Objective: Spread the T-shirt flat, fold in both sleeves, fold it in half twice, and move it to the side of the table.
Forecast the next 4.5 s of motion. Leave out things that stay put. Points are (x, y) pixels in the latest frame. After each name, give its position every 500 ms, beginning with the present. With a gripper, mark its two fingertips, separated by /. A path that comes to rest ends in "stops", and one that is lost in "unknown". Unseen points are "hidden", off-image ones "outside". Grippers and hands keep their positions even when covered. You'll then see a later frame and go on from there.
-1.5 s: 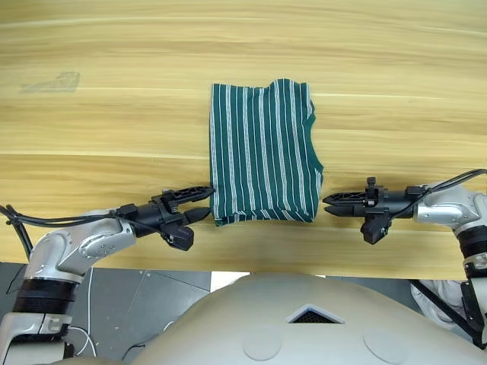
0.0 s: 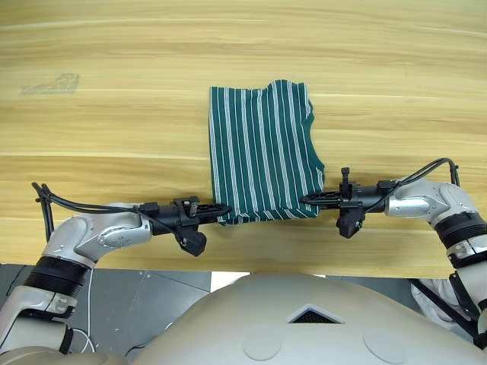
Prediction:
green striped T-shirt: (265, 153) (256, 144) (268, 162) (269, 168) (265, 151) (261, 140) (258, 138) (255, 137) (332, 93) (412, 103)
left gripper: (231, 208)/(228, 214) (212, 197)/(211, 202) (208, 196)/(206, 202) (212, 192)/(212, 197) (214, 148)/(214, 154) (188, 103)/(197, 109) (121, 59)/(149, 62) (54, 14)/(100, 14) (78, 27)/(123, 30) (118, 49)/(158, 56)
right gripper: (298, 199)/(303, 203) (303, 179)/(304, 183) (323, 182)/(324, 190) (328, 173)/(329, 181) (324, 119)/(320, 130) (306, 89)/(300, 106) (269, 95)/(265, 123) (231, 100)/(231, 141) (342, 61)/(323, 85) (452, 74)/(420, 77)

